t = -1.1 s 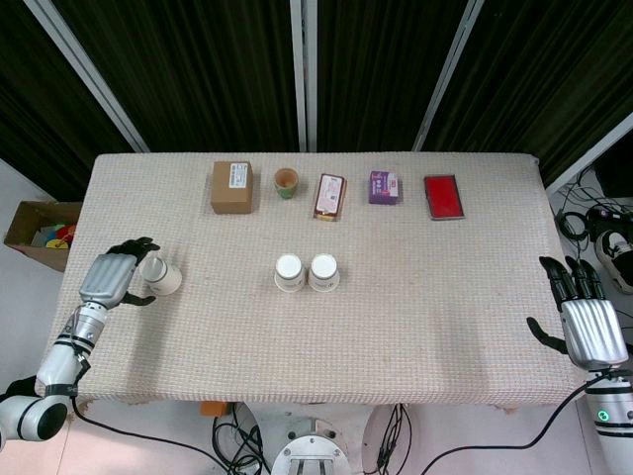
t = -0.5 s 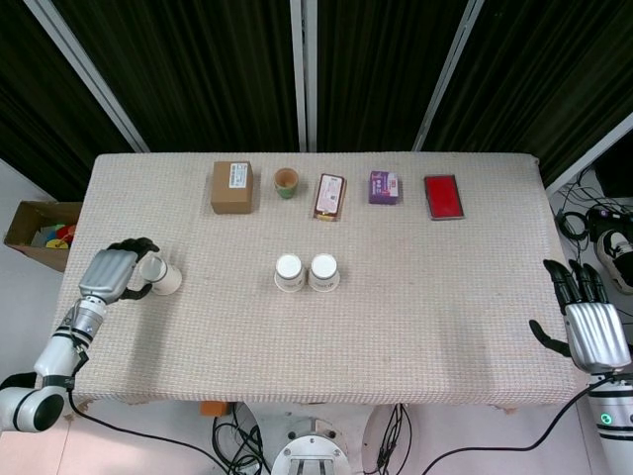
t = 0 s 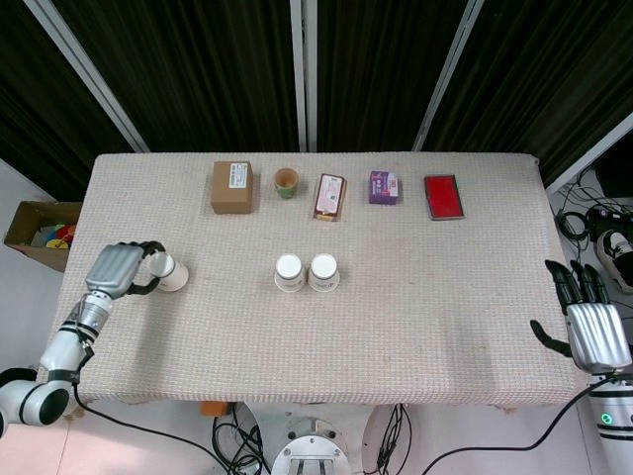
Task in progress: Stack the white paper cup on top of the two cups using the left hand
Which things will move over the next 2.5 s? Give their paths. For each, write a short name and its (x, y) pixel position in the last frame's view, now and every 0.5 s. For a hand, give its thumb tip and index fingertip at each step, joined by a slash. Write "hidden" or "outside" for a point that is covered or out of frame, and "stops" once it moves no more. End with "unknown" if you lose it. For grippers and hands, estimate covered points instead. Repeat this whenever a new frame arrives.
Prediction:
white paper cup: (168, 271) (239, 257) (300, 256) (308, 257) stops
left hand: (157, 280)/(164, 249) (226, 266)/(239, 236) (288, 263)/(307, 235) (297, 263)/(317, 236) stops
right hand: (533, 322)/(547, 261) (534, 321)/(549, 261) (544, 325)/(562, 264) (549, 327)/(570, 267) (551, 327)/(573, 268) (554, 328)/(577, 269)

